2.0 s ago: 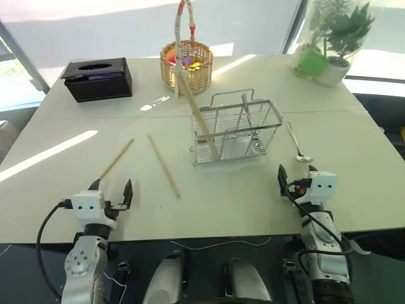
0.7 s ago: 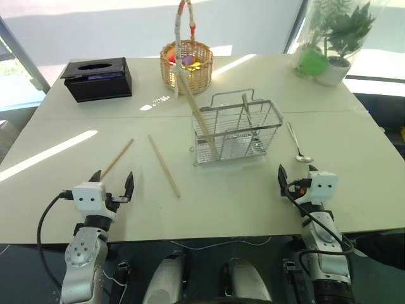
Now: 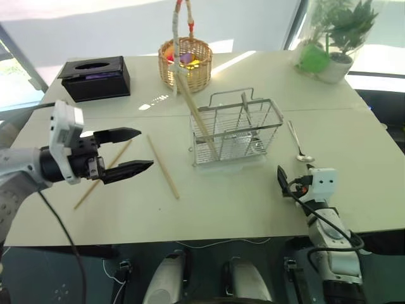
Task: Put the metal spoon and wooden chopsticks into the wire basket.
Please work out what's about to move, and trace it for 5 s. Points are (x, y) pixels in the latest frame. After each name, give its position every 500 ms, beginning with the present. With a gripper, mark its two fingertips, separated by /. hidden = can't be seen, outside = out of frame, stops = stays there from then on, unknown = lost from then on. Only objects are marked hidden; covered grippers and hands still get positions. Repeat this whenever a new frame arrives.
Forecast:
metal spoon: (299, 145) (300, 144) (301, 143) (300, 143) (298, 142) (301, 135) (315, 111) (329, 87) (319, 58) (283, 63) (263, 83)
left gripper: (141, 132)/(154, 162) (158, 139)/(168, 166) (163, 139)/(176, 166) (160, 135)/(176, 162) (157, 130)/(175, 157) (157, 132)/(174, 159) (156, 133)/(174, 160) (156, 133)/(173, 160) (156, 133)/(173, 158) (157, 128)/(174, 153) (154, 126)/(172, 151)
right gripper: (278, 165)/(307, 164) (293, 131)/(319, 126) (292, 127)/(315, 122) (285, 132)/(306, 128) (283, 135)/(304, 132) (287, 129)/(307, 127) (307, 105)/(320, 104) (326, 80)/(333, 80) (318, 50)/(323, 50) (282, 53)/(287, 53) (265, 63)/(274, 65)

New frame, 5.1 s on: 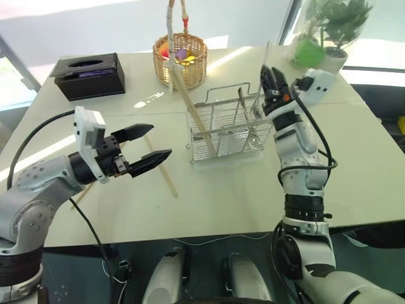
metal spoon: (261, 85) (253, 115) (254, 115) (259, 115) (267, 115) stops
wooden chopstick: (164, 166) (164, 166) (164, 166) (165, 165) (170, 162) stops
wooden chopstick: (104, 174) (104, 174) (104, 174) (105, 172) (110, 167) (113, 166) stops
left gripper: (154, 126)/(172, 151) (148, 125)/(167, 147) (124, 124)/(149, 132) (131, 135)/(155, 135) (143, 141)/(165, 136) (150, 144)/(171, 140) (159, 146)/(181, 143) (154, 150)/(176, 146) (138, 158)/(158, 154) (134, 149)/(156, 146) (142, 143)/(164, 138)
right gripper: (263, 65)/(273, 67) (258, 60)/(285, 64) (272, 64)/(300, 53) (264, 125)/(278, 96) (261, 141)/(273, 113) (257, 143)/(269, 115) (253, 142)/(266, 114) stops

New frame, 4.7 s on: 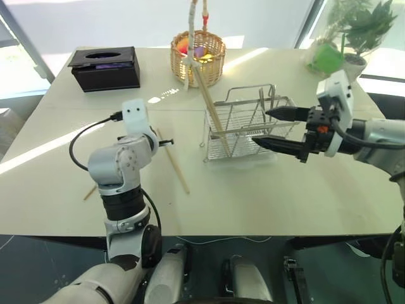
wooden chopstick: (173, 161) (173, 161) (173, 161) (173, 161) (166, 163) (140, 115) (158, 44) (210, 34) (225, 59) (228, 98) (229, 110)
left gripper: (134, 147)/(156, 144) (148, 141)/(170, 134) (158, 141)/(180, 137) (160, 147)/(182, 146) (161, 154)/(170, 154) (137, 105)/(142, 105) (152, 28)/(157, 28) (207, 0)/(211, 0) (226, 40)/(230, 41) (225, 57)/(247, 67) (130, 47)/(160, 46)
right gripper: (251, 139)/(265, 113) (251, 140)/(265, 114) (258, 133)/(273, 110) (258, 134)/(273, 113) (258, 133)/(274, 112) (262, 130)/(278, 109) (267, 127)/(285, 107) (266, 127)/(284, 108) (261, 133)/(277, 115) (260, 135)/(276, 117) (257, 148)/(267, 125)

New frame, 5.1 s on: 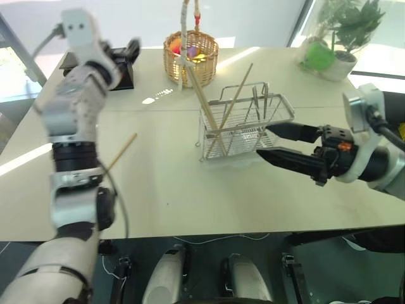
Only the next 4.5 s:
wooden chopstick: (108, 168) (111, 166) (112, 166) (112, 166) (123, 129) (140, 68) (174, 40) (220, 57) (232, 86) (229, 106)
left gripper: (106, 44)/(137, 40) (102, 103)/(130, 105) (99, 143)/(123, 146) (102, 157)/(125, 162) (117, 120)/(134, 125) (139, 56)/(147, 59) (174, 25)/(178, 27) (221, 47)/(225, 49) (229, 67)/(238, 73) (205, 15)/(229, 19)
right gripper: (256, 151)/(265, 127) (244, 162)/(251, 138) (242, 160)/(250, 136) (243, 157)/(253, 134) (249, 153)/(259, 130) (257, 147)/(268, 126) (265, 142)/(278, 121) (267, 140)/(281, 120) (267, 138)/(283, 118) (276, 123)/(296, 107)

